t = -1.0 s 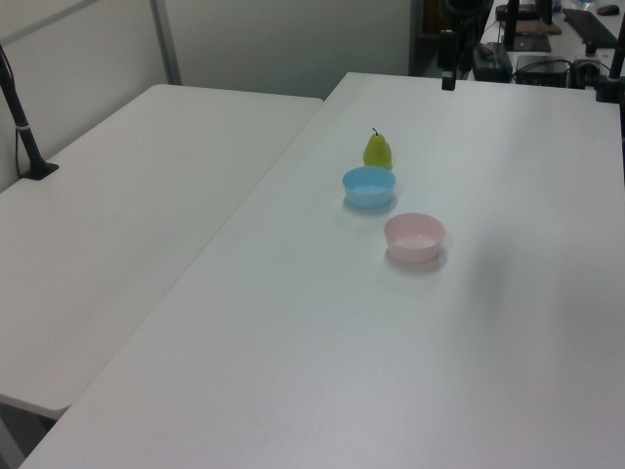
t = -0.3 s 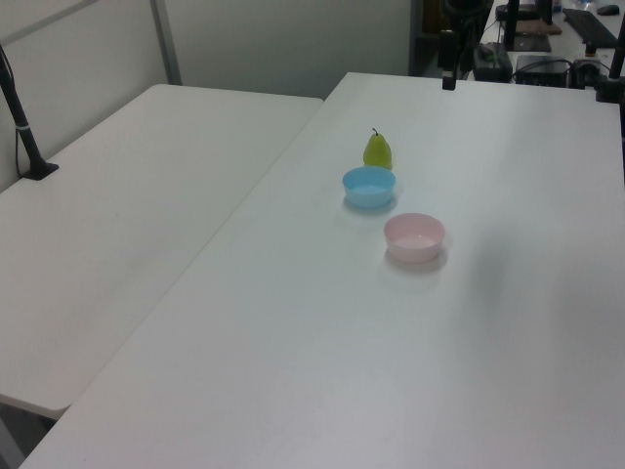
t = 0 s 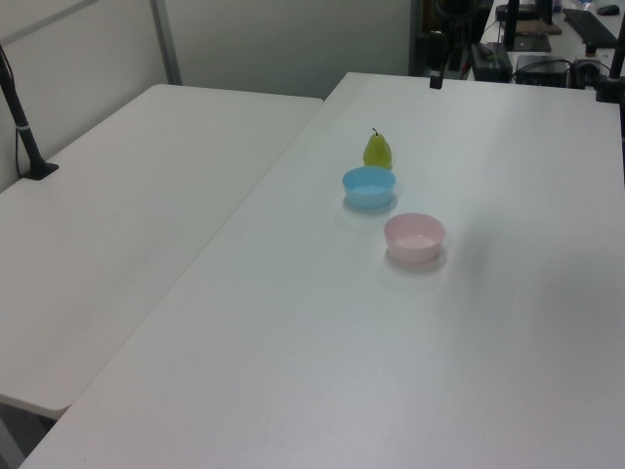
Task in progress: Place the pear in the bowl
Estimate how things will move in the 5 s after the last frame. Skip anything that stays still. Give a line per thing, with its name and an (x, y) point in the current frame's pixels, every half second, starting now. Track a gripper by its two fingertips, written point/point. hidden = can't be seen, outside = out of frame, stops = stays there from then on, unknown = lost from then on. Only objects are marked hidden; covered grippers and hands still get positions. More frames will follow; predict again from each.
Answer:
green pear: (378, 152) (378, 152) (378, 152) (378, 152) (378, 152) (379, 151) (378, 143) (397, 127) (406, 156) (410, 196) (418, 223)
gripper: (453, 71)/(436, 88) (424, 90)/(408, 106) (395, 118)/(380, 136) (389, 125)/(373, 143) (390, 136)/(375, 154) (384, 142)/(371, 158) (382, 134)/(369, 148) (401, 117)/(389, 133) (406, 144)/(396, 161) (406, 187)/(397, 207) (416, 210)/(408, 231)

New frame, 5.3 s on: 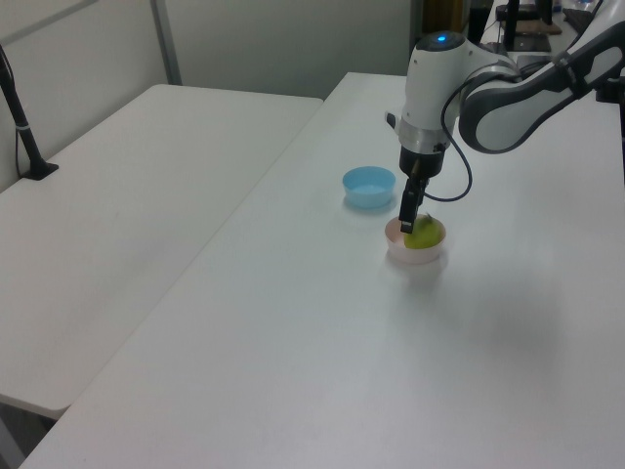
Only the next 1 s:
gripper: (415, 204)/(405, 231) (416, 163)/(403, 190) (460, 96)/(449, 120)

